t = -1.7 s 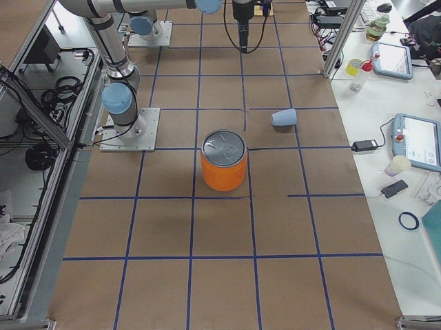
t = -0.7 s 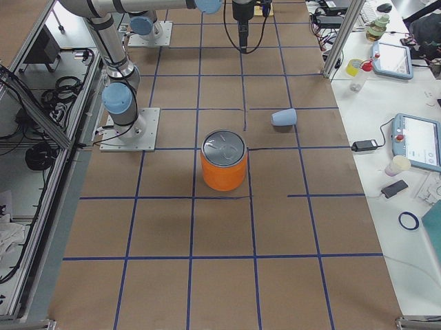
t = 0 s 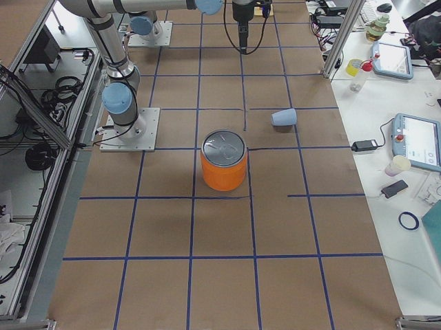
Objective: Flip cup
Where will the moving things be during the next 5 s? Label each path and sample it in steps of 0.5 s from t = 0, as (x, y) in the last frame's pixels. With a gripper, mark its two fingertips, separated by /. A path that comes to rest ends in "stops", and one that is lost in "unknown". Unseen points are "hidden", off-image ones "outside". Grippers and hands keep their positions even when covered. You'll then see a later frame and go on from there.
light blue cup: (284, 118) (284, 118) (284, 118) (284, 117) (284, 113) (284, 108) (281, 101) (269, 79) (259, 63) (254, 63) (250, 63)
robot's right gripper: (244, 41)/(244, 54) (248, 48)/(248, 61) (267, 76)/(268, 90) (277, 100)/(279, 114) (280, 112)/(283, 125) (281, 114)/(283, 125) (279, 97)/(284, 108) (264, 70)/(273, 78) (253, 63)/(264, 67) (247, 64)/(260, 64) (244, 67)/(257, 67)

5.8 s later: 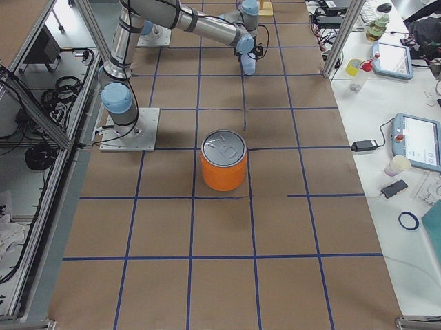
light blue cup: (248, 64) (248, 64) (248, 64) (248, 64) (248, 64) (248, 64) (248, 64) (248, 64) (249, 64) (250, 64) (254, 57)
robot's left gripper: outside outside outside (248, 9)/(251, 7) (249, 31)/(253, 28) (248, 45)/(252, 40) (248, 52)/(253, 47) (249, 57)/(255, 52) (250, 59)/(255, 54) (252, 60)/(254, 58) (254, 56)/(254, 56)
robot's right gripper: (240, 62)/(256, 62) (237, 51)/(254, 53) (229, 48)/(245, 57) (231, 44)/(238, 58) (238, 46)/(238, 59) (243, 42)/(243, 56) stops

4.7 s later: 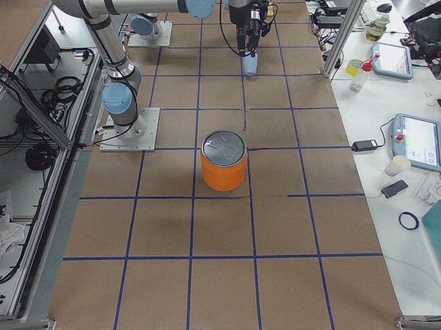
light blue cup: (250, 64) (256, 53) (262, 43) (263, 31) (264, 20) (264, 23) stops
robot's left gripper: (253, 58)/(253, 58) (257, 51)/(258, 51) (265, 38)/(265, 38) (263, 28)/(263, 28) (264, 21)/(264, 21) (263, 26)/(263, 26) (262, 28)/(262, 29) (258, 11)/(257, 18) outside/(250, 1) outside outside

